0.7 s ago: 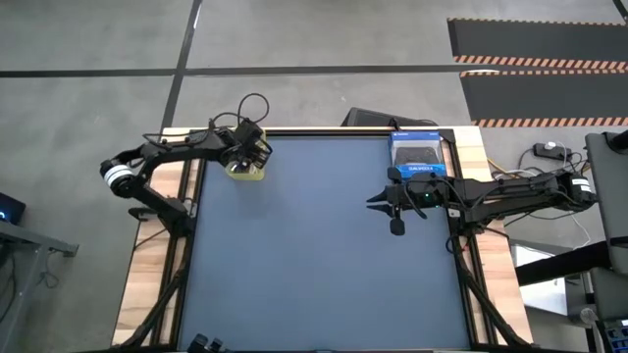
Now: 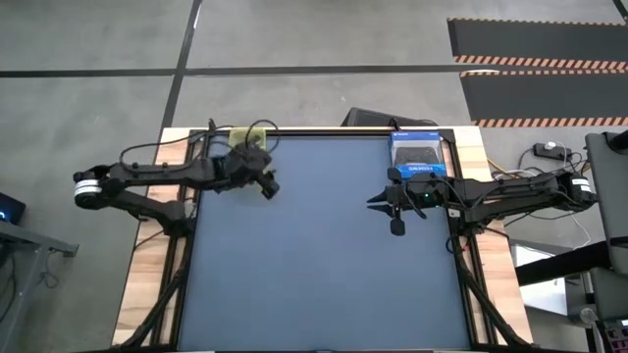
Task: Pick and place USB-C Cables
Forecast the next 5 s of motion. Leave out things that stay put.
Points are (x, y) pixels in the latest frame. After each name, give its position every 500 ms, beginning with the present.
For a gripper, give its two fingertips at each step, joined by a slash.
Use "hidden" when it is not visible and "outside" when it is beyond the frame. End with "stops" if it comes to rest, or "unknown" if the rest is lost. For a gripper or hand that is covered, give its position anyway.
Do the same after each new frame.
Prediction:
robot's left gripper: (268, 160)/(275, 167) (280, 192)/(284, 202) (283, 204)/(283, 206) (278, 204)/(278, 204) (261, 203)/(261, 203) (250, 205)/(250, 205) (248, 210)/(248, 210) stops
robot's right gripper: (367, 206)/(367, 203) (367, 207)/(367, 204) (368, 207)/(367, 204) (369, 207)/(369, 204) (379, 205)/(378, 202) (391, 203)/(391, 200) (400, 201)/(400, 198) stops

